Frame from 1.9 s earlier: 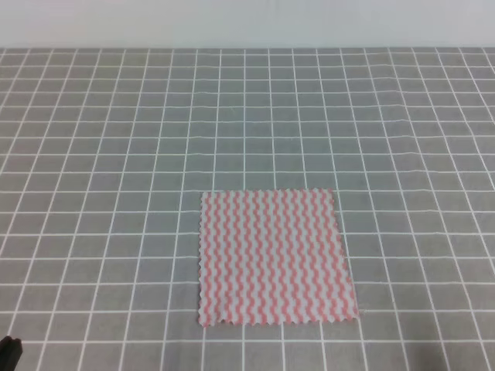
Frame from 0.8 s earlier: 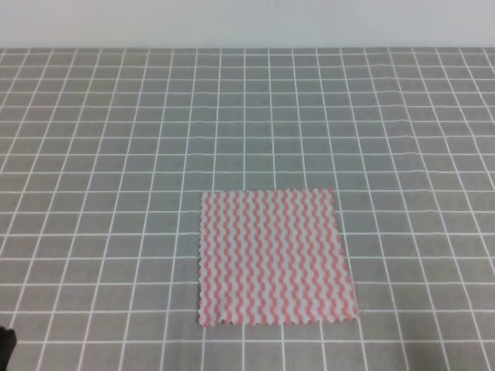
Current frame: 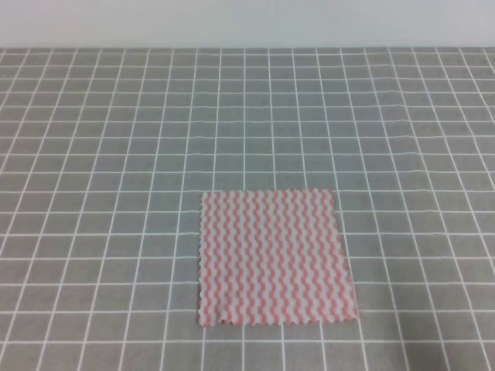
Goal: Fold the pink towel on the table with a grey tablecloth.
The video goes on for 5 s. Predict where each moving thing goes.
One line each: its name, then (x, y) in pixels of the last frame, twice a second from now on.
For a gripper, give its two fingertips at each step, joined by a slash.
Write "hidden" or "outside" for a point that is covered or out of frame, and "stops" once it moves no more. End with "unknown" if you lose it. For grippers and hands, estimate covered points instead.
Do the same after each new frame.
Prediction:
pink and white zigzag towel: (274, 257) (274, 257) (274, 257) (274, 257) (274, 257) (274, 257) (274, 257) (274, 257) (274, 257) (269, 253) (265, 248)
left gripper: outside (19, 274)/(26, 287) (90, 264)/(90, 277) (123, 262)/(124, 275) (134, 259)/(135, 273) (129, 256)/(131, 271) (128, 255)/(129, 270) (128, 255)/(129, 270) (128, 255)/(129, 270) (127, 259)/(128, 274) (153, 266)/(153, 279)
right gripper: outside outside (467, 313)/(466, 331) (367, 310)/(371, 330) (332, 303)/(336, 326) (339, 292)/(342, 318) (337, 285)/(340, 314) (334, 283)/(339, 312) (333, 288)/(343, 318) (328, 267)/(338, 292) (320, 241)/(330, 262)

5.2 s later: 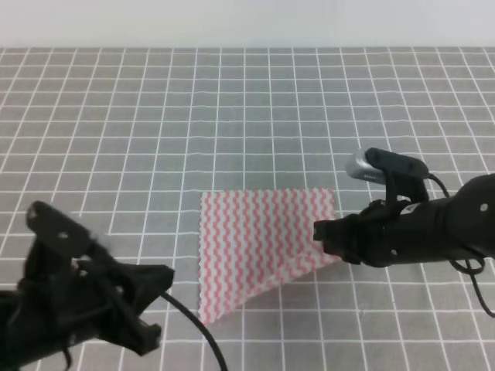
pink and white zigzag towel: (263, 245) (263, 242) (263, 240) (263, 240) (263, 240) (263, 240) (264, 237) (269, 231) (272, 227) stops
left gripper: (171, 269)/(170, 282) (195, 271)/(196, 283) (214, 275)/(216, 286) (212, 289)/(216, 301) (210, 300)/(216, 313) (213, 298)/(219, 310) (213, 291)/(218, 299) (213, 262)/(217, 269) (215, 238)/(220, 246) (213, 236)/(217, 244) (211, 230)/(214, 238)
right gripper: (316, 229)/(326, 250) (308, 218)/(319, 238) (302, 209)/(314, 229) (302, 208)/(314, 228) (301, 208)/(313, 228) (301, 210)/(313, 229) (302, 211)/(314, 230) (309, 208)/(321, 228) (314, 203)/(326, 225) (315, 201)/(326, 221) (313, 196)/(325, 217)

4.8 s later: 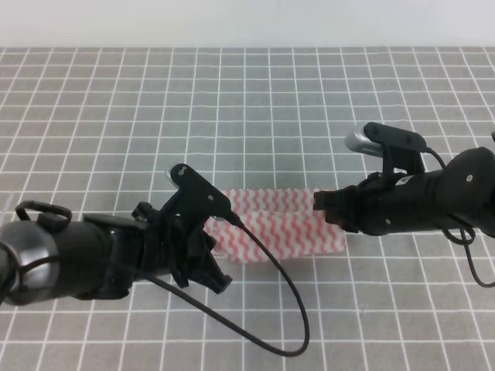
left gripper: (211, 234)/(215, 243) (210, 224)/(213, 231) (208, 213)/(211, 220) (213, 203)/(215, 210) (214, 204)/(217, 211) (215, 205)/(217, 212) (215, 206)/(217, 214) (214, 194)/(219, 221) (210, 208)/(220, 226) (221, 208)/(221, 226) (222, 223)/(221, 238)
right gripper: (315, 199)/(326, 220) (312, 192)/(323, 213) (308, 185)/(321, 207) (309, 183)/(322, 206) (315, 181)/(327, 204) (317, 180)/(329, 204) (316, 181)/(329, 205) (315, 169)/(322, 193) (307, 176)/(315, 204) (292, 187)/(303, 213) (289, 202)/(303, 229)

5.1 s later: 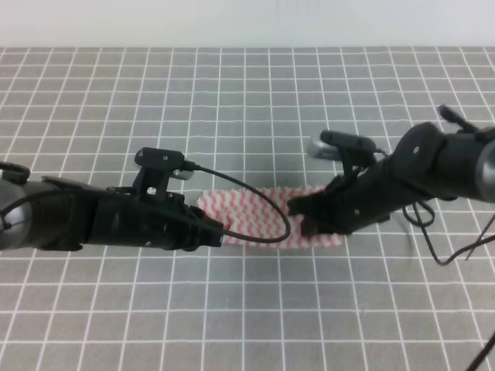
left gripper: (222, 226)/(220, 241) (215, 241)/(213, 254) (217, 239)/(215, 251) (227, 226)/(223, 237) (220, 243)/(215, 256) (211, 226)/(207, 237) (219, 221)/(216, 235) (222, 230)/(220, 244) (225, 235)/(222, 247) stops

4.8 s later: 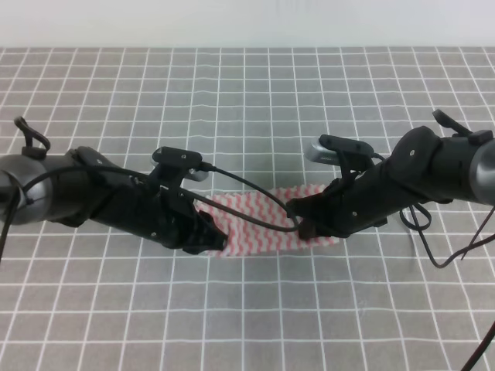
left gripper: (227, 237)/(224, 248) (224, 240)/(219, 252) (220, 244)/(215, 256) (216, 248)/(210, 260) (209, 235)/(204, 247) (203, 222)/(198, 233) (211, 223)/(207, 234) (218, 217)/(214, 228) (221, 185)/(217, 197) (228, 204)/(225, 216) (230, 215)/(225, 226)
right gripper: (288, 207)/(301, 236) (288, 207)/(301, 236) (288, 208)/(301, 236) (288, 208)/(301, 236) (288, 208)/(301, 236) (288, 208)/(301, 236) (288, 208)/(301, 236) (288, 208)/(301, 236) (286, 207)/(300, 235) (300, 180)/(308, 211) (311, 181)/(318, 212)

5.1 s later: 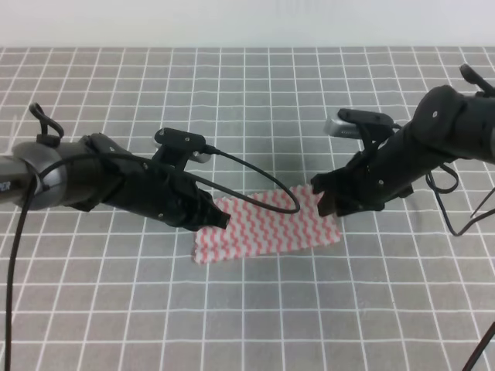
pink and white zigzag towel: (264, 223) (264, 223) (264, 223) (264, 223) (266, 217) (258, 220) (249, 224) (245, 225) (243, 226) (237, 225) (235, 223)
left gripper: (230, 216)/(225, 227) (230, 216)/(225, 227) (230, 216)/(225, 227) (230, 216)/(225, 227) (230, 216)/(225, 228) (225, 212)/(220, 225) (220, 208)/(215, 223) (218, 210)/(212, 227) (217, 216)/(211, 235) (214, 212)/(208, 230) (200, 192)/(194, 206)
right gripper: (312, 183)/(320, 213) (311, 184)/(317, 215) (310, 185)/(314, 217) (309, 185)/(316, 218) (308, 166)/(318, 199) (288, 171)/(298, 203) (267, 176)/(278, 206) (256, 177)/(266, 206) (252, 173)/(261, 205) (230, 184)/(238, 211) (226, 185)/(235, 213)

